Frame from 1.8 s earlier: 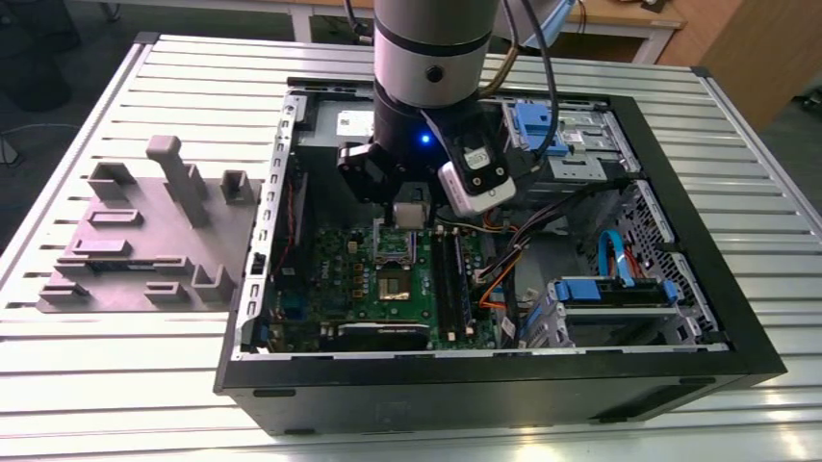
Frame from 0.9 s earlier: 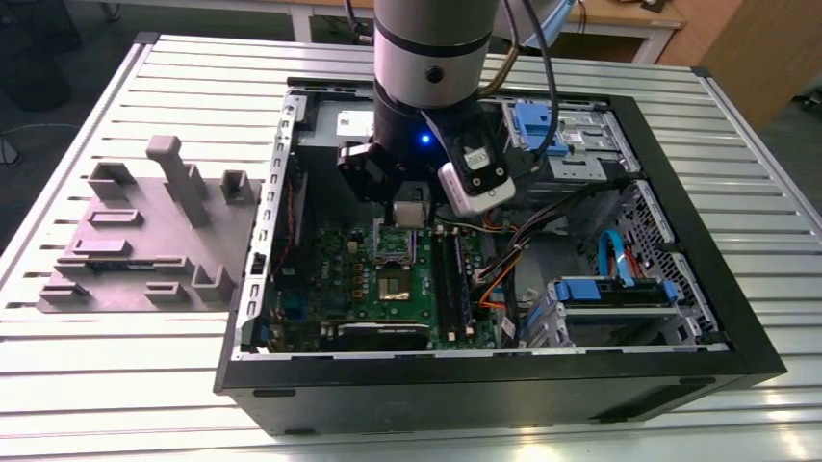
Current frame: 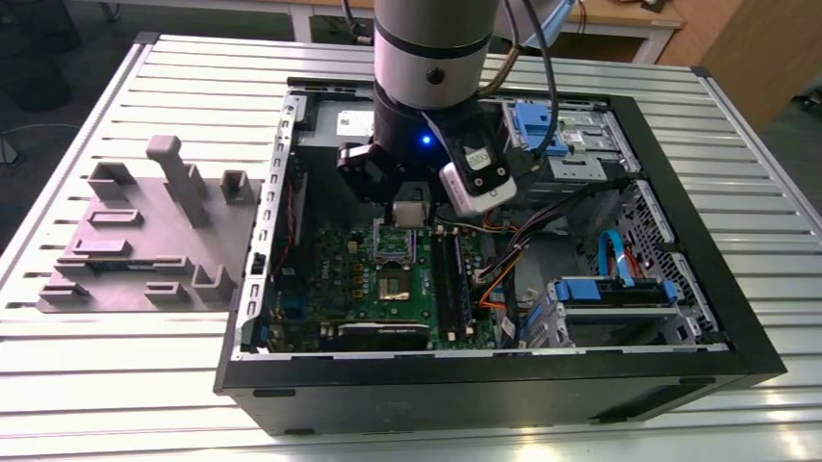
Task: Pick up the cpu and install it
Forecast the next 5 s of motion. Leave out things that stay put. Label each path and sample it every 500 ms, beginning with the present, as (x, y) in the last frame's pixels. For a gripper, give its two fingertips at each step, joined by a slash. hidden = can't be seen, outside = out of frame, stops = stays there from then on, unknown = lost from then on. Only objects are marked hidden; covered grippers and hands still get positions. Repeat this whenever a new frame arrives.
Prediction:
square silver CPU chip: (408, 214) (408, 218) (407, 222) (406, 230) (405, 235) (405, 239) (405, 243) (404, 248) (403, 254) (401, 259) (400, 262)
gripper: (431, 221)/(396, 222) (430, 224)/(395, 226) (428, 229)/(395, 231) (427, 238)/(394, 239) (427, 239)/(394, 240) (428, 246)/(394, 248) (428, 250)/(394, 251) (427, 254)/(394, 255) (426, 259)/(393, 260) (424, 264)/(391, 265) (423, 270)/(391, 271)

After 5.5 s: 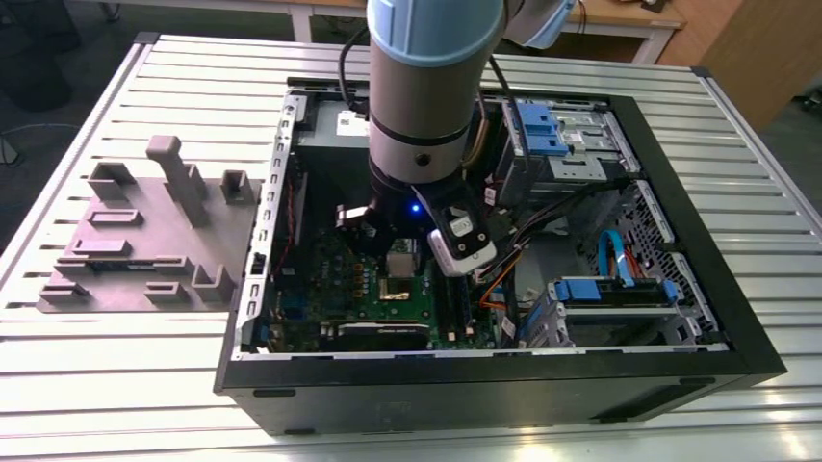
square silver CPU chip: (399, 266) (399, 266) (399, 266) (399, 267) (399, 268) (399, 270) (399, 272) (397, 275) (396, 277) stops
gripper: (423, 271)/(391, 273) (423, 271)/(391, 273) (423, 272)/(391, 273) (423, 273)/(391, 274) (422, 276)/(390, 277) (422, 276)/(390, 278) (421, 279)/(390, 280) (419, 282)/(388, 283) stops

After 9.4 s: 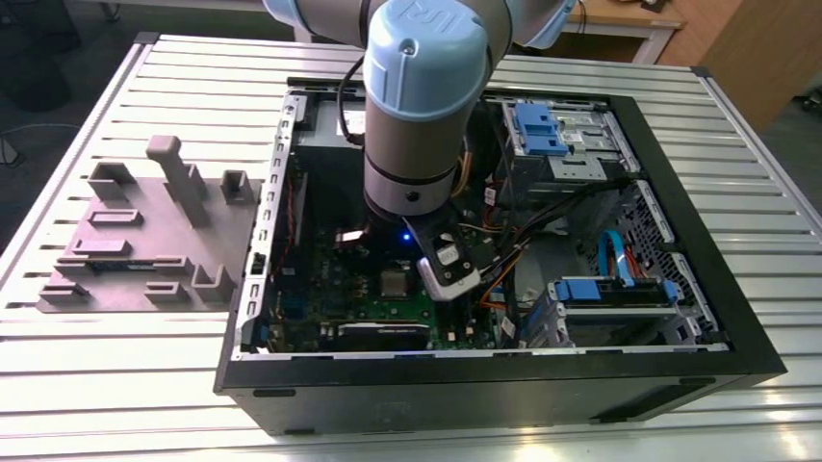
gripper: (415, 289)/(385, 289) (418, 287)/(383, 287) (418, 281)/(384, 282) (411, 279)/(392, 280) (401, 279)/(401, 279) stops

